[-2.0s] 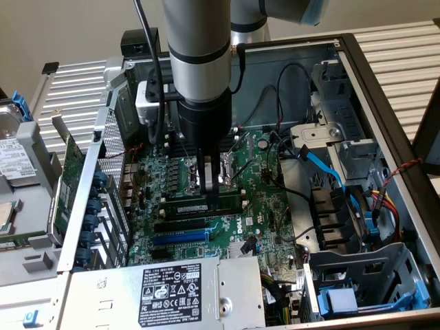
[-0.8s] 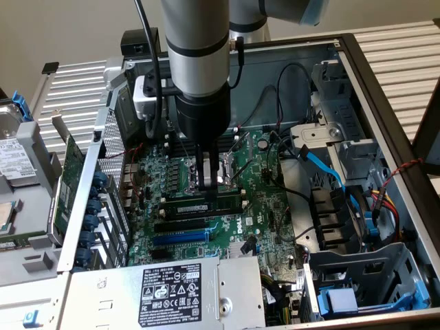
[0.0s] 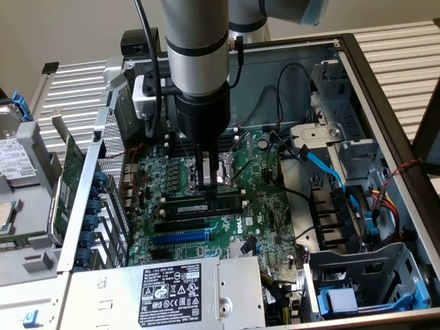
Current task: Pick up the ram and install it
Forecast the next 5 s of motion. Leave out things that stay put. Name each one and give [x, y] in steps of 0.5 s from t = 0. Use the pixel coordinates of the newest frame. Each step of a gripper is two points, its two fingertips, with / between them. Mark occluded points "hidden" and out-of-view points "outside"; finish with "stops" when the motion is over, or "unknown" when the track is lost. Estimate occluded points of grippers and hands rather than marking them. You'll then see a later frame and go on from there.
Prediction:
black robot gripper: [210, 200]/[208, 186] [208, 199]/[207, 188] [207, 198]/[206, 189] [206, 197]/[205, 191] [205, 197]/[204, 192] [204, 197]/[204, 193] [204, 197]/[204, 194] [204, 198]/[204, 194] stops

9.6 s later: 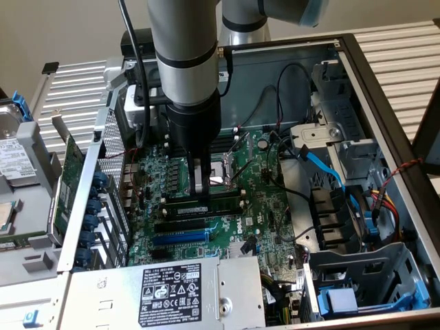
black robot gripper: [203, 202]/[203, 199] [203, 198]/[203, 195] [202, 195]/[202, 192] stops

